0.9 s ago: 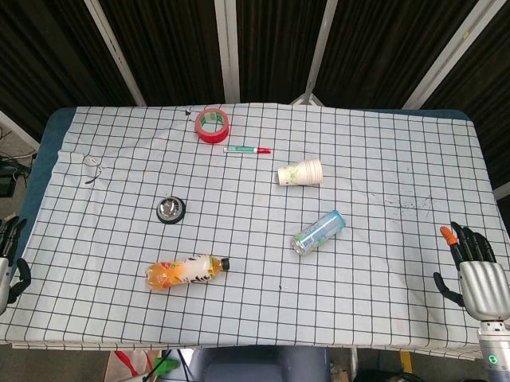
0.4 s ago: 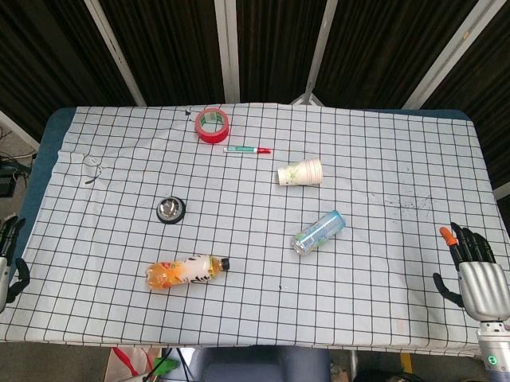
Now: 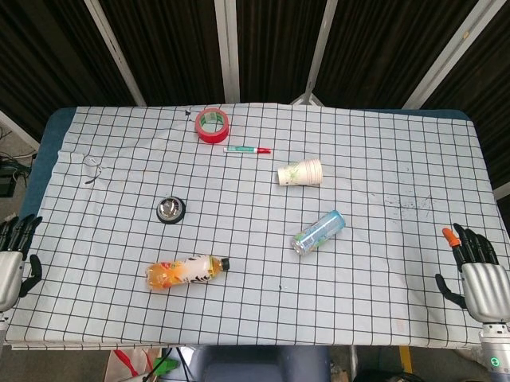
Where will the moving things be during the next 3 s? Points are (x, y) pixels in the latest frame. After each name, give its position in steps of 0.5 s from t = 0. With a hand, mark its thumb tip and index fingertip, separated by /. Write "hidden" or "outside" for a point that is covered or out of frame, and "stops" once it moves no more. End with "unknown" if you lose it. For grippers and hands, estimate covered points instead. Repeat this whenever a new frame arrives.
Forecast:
left robot hand: (33, 255)/(41, 218) (85, 227)/(97, 195) (138, 215)/(152, 187) (160, 217)/(174, 190) (173, 220)/(186, 194) (171, 219)/(185, 192) (121, 221)/(133, 189)

